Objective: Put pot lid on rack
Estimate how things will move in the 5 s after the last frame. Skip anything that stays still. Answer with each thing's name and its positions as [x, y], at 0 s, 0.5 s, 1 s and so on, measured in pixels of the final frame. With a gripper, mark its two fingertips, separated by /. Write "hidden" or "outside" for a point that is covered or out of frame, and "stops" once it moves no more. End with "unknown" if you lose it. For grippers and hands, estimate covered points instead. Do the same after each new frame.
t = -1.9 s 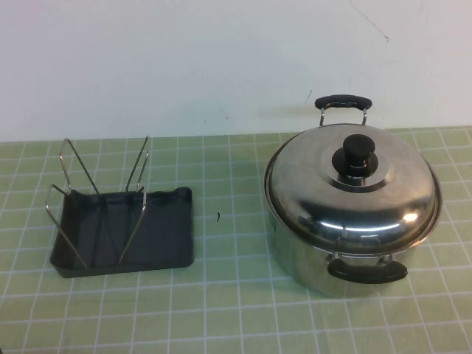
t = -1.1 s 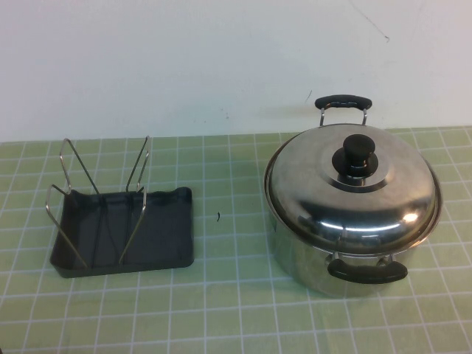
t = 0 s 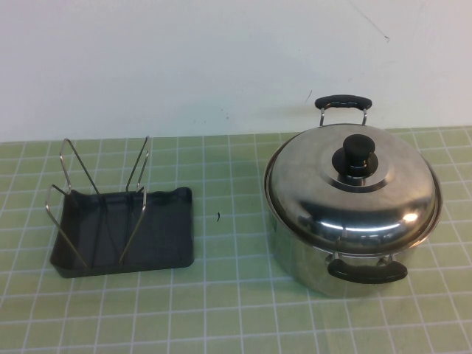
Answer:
steel pot lid with black knob: [352, 186] [352, 186] [352, 186] [352, 186] [352, 186] [352, 186] [352, 186] [352, 186] [352, 186] [349, 177] [345, 163]
robot's right gripper: outside outside outside [400, 86]/[400, 86] [404, 152]/[404, 152] [355, 160]/[355, 160] [325, 189]/[329, 182] [394, 157]/[394, 157] [400, 125]/[408, 120] [333, 150]/[373, 120] [331, 148]/[354, 134]

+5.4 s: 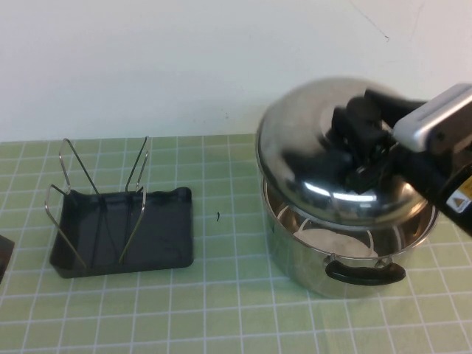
steel pot lid with black knob: [342, 151] [194, 213] [123, 244] [103, 256] [67, 184] [48, 114] [74, 141] [98, 171] [102, 175] stops
robot's left gripper: outside [52, 267]/outside [59, 283]/[27, 284] [54, 288]/[41, 290] [36, 203]/[42, 204] [53, 84]/[67, 82] [92, 136]/[104, 134] [118, 159]/[128, 156] [103, 166]/[136, 165] [36, 99]/[67, 105] outside
robot's right gripper: [337, 112]/[363, 97] [209, 147]/[226, 99] [91, 253]/[107, 188] [79, 249]/[109, 148] [191, 105]/[232, 7] outside outside outside outside outside outside

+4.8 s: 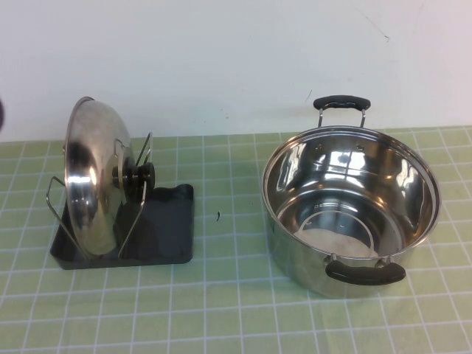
robot's left gripper: outside [21, 194]/[21, 194] [25, 238]/[25, 238] [4, 256]/[4, 256] [13, 264]/[14, 264] outside outside stops

